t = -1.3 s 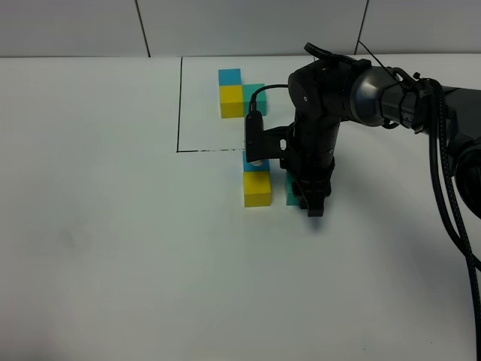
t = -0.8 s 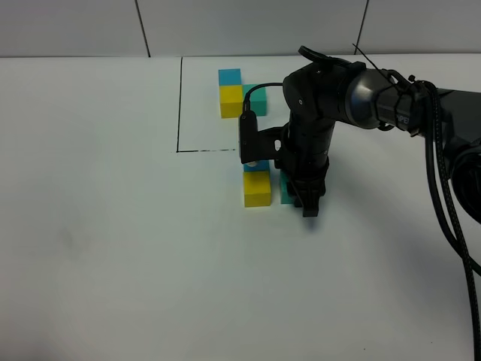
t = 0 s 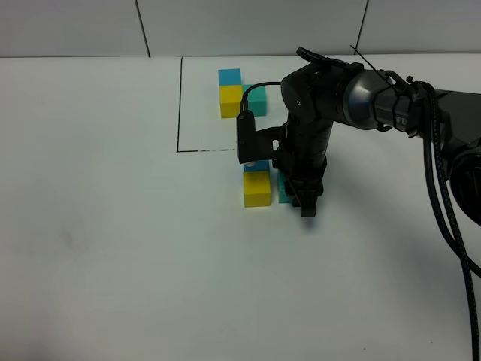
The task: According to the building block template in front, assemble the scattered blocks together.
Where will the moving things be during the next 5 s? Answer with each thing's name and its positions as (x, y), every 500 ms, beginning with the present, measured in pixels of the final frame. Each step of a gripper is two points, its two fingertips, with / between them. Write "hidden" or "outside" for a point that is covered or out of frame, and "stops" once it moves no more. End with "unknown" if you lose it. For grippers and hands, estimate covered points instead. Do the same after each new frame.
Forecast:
teal block: (292, 186) (288, 186) (284, 186) (283, 187) (279, 187) stops
black robot gripper: (297, 203)/(295, 178) (293, 203)/(291, 178) (290, 203)/(287, 178) (288, 204)/(286, 179) (284, 205)/(283, 180) (281, 206)/(281, 179) (280, 207)/(281, 178) (302, 177)/(299, 152) (351, 151)/(344, 132) (440, 156)/(437, 140) outside

